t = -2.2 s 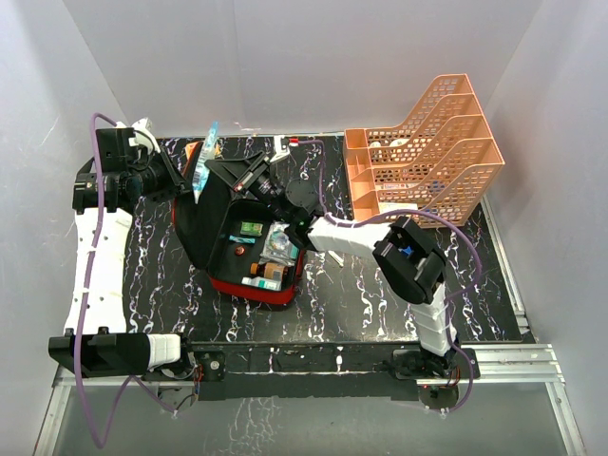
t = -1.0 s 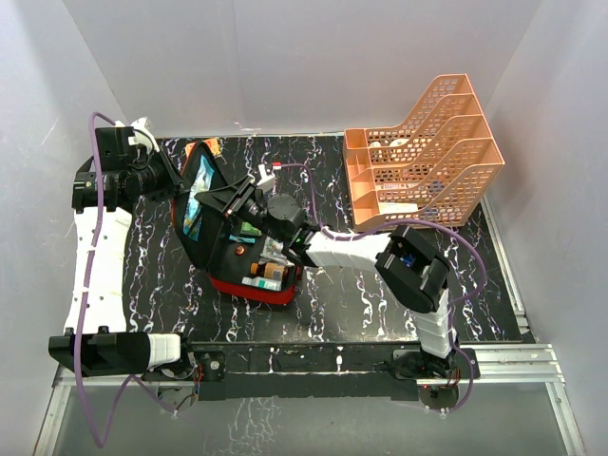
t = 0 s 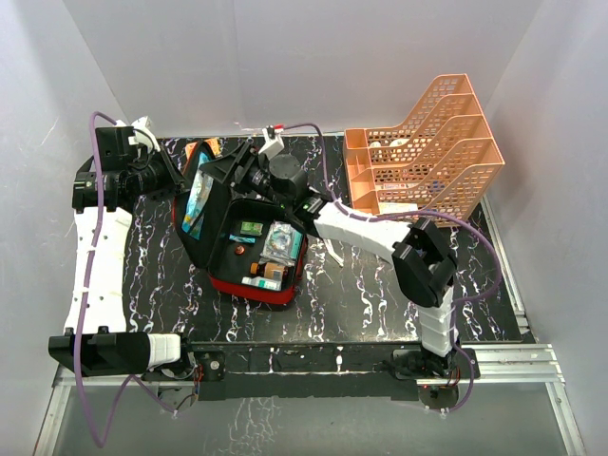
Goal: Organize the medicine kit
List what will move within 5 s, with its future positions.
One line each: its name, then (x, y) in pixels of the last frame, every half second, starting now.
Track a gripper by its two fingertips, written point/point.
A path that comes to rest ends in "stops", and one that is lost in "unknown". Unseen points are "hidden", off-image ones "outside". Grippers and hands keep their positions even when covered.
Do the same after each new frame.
light blue flat packet: (198, 195) (197, 196) (194, 196) (195, 197) (198, 199) (199, 200) (199, 200) (202, 205) (205, 210) (207, 218) (209, 222)
right gripper: (200, 170)/(202, 164) (191, 171)/(194, 167) (185, 174)/(188, 170) (188, 175)/(191, 171) (196, 178)/(199, 173) (203, 182)/(206, 177) (196, 184)/(199, 180) (198, 190)/(201, 186) (205, 199)/(207, 196) (201, 213)/(204, 209) (211, 220)/(211, 214)

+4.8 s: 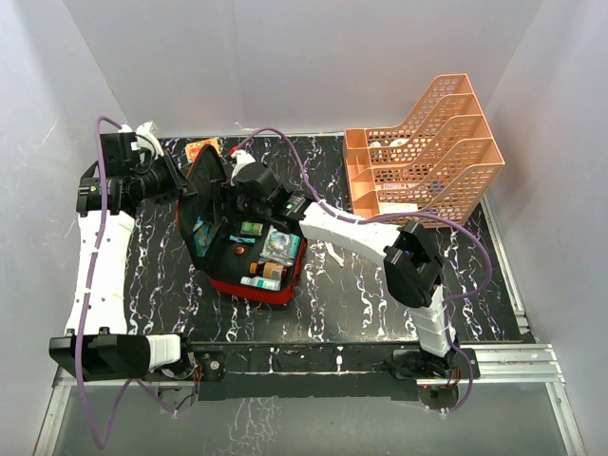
light blue flat packet: (208, 222) (210, 222) (214, 226) (217, 228) (220, 229) (221, 230) hidden hidden (219, 229) stops
left gripper: (198, 192)/(193, 196) (201, 193)/(197, 197) (209, 197)/(204, 200) (215, 198)/(210, 202) (222, 201)/(216, 205) (225, 203)/(219, 207) (227, 204)/(221, 208) (227, 204)/(221, 208) (220, 201)/(214, 205) stops
right gripper: (211, 223)/(211, 217) (211, 215)/(211, 208) (217, 221)/(218, 216) (220, 227)/(221, 221) (222, 229)/(223, 223) (226, 229)/(228, 223) (228, 231)/(230, 226) (224, 232)/(225, 227) (267, 205)/(263, 196) (308, 227)/(305, 216) (318, 239)/(316, 229)

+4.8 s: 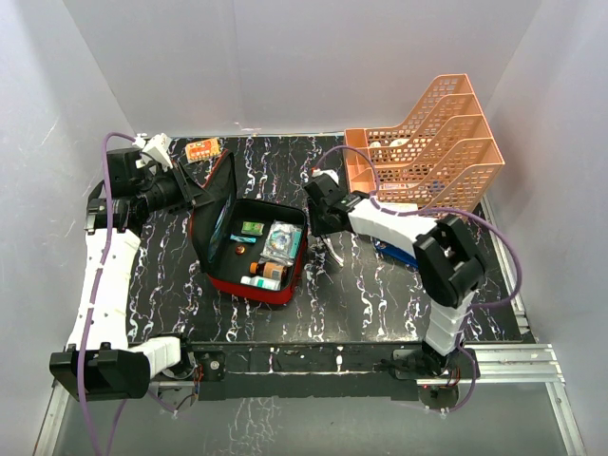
black-handled scissors: (328, 243) (328, 243) (328, 243) (327, 242) (329, 241) (324, 213) (302, 184) (254, 168) (216, 164) (206, 172) (205, 183)
left gripper: (216, 199)/(210, 203) (216, 199)/(210, 203) (216, 199)/(210, 203) (216, 199)/(210, 203) (216, 199)/(210, 203) (215, 199)/(209, 203) (214, 198)/(208, 202) (208, 201)/(203, 205) (201, 209)/(196, 213) (199, 214)/(193, 216) (197, 214)/(191, 217)
right gripper: (316, 237)/(314, 227) (321, 241)/(319, 231) (324, 243)/(322, 234) (323, 239)/(322, 234) (325, 238)/(325, 233) (322, 210)/(322, 205) (300, 179)/(301, 175) (250, 161)/(252, 157) (211, 157)/(213, 153) (200, 164)/(202, 160) (199, 174)/(201, 171)

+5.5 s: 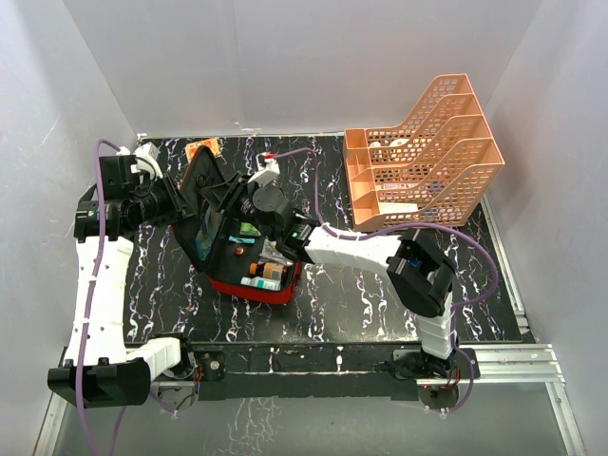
black-handled scissors: (205, 201) (205, 206) (206, 207) (206, 207) (206, 208) (206, 209) (206, 210) (207, 214) (207, 217) hidden hidden
left gripper: (196, 214)/(190, 217) (196, 214)/(190, 217) (196, 213)/(190, 217) (196, 213)/(190, 217) (196, 213)/(190, 217) (196, 213)/(190, 217) (196, 213)/(190, 217) (196, 212)/(190, 216) (196, 212)/(191, 216) (204, 216)/(198, 219) (210, 215)/(204, 219)
right gripper: (199, 193)/(201, 189) (201, 198)/(204, 193) (206, 197)/(207, 187) (206, 193)/(202, 183) (199, 195)/(199, 189) (188, 192)/(191, 188) (197, 195)/(200, 191) (202, 207)/(204, 202) (206, 219)/(208, 213) (209, 234)/(210, 228) (214, 234)/(215, 228)

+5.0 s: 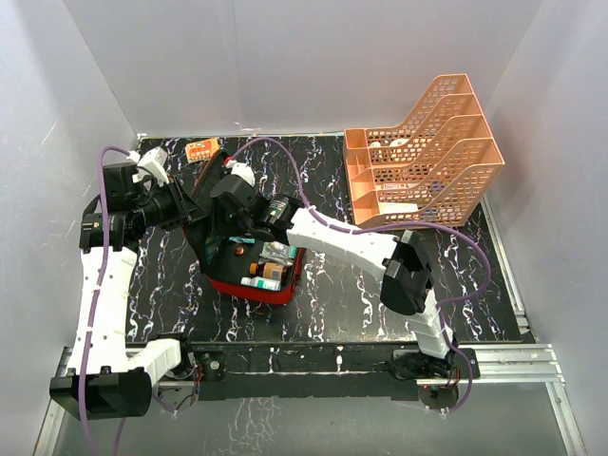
red first aid case: (243, 238) (247, 240) (256, 244) (257, 250) (256, 247) (260, 235) (268, 226) stops
left gripper: (209, 216)/(203, 219) (217, 212)/(207, 219) (230, 204)/(210, 217) (229, 218)/(207, 232) (228, 237)/(207, 250) (234, 242)/(218, 253) (239, 244)/(226, 254) (218, 234)/(202, 247) (205, 233)/(189, 247) stops
right gripper: (213, 235)/(214, 229) (229, 226)/(229, 214) (286, 213)/(273, 198) (297, 236)/(289, 225) (296, 244)/(290, 234) (296, 219)/(289, 209) (294, 209)/(288, 200) (258, 273)/(257, 259) (232, 289)/(234, 274) (215, 293)/(219, 280) (218, 292)/(223, 279)

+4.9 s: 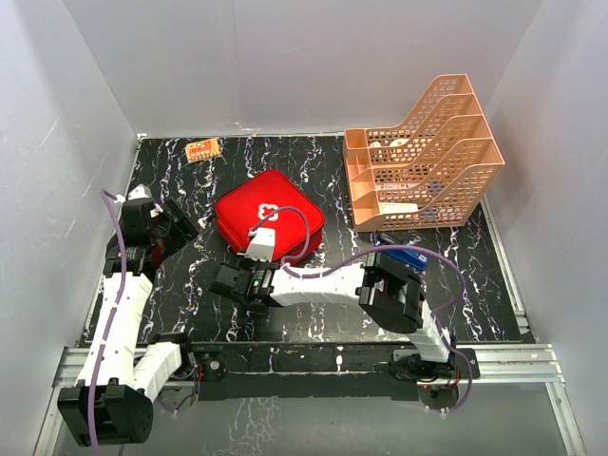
red first aid case: (269, 224) (275, 219) (284, 224) (287, 225) stops
left gripper: (199, 234)/(184, 247) (211, 224)/(194, 239) (229, 222)/(215, 239) (237, 222)/(223, 241) (241, 223)/(226, 243) (242, 223)/(227, 244) (243, 223)/(228, 244) (246, 223)/(232, 240) (249, 228)/(240, 236) (248, 233)/(243, 236) (245, 238)/(241, 241)
right gripper: (215, 293)/(219, 280) (231, 290)/(237, 276) (283, 284)/(286, 266) (284, 284)/(288, 266) (266, 285)/(272, 270) (256, 288)/(262, 273) (270, 285)/(277, 271) (306, 275)/(307, 265) (329, 269)/(327, 262) (337, 272)/(338, 260) (317, 274)/(320, 260)

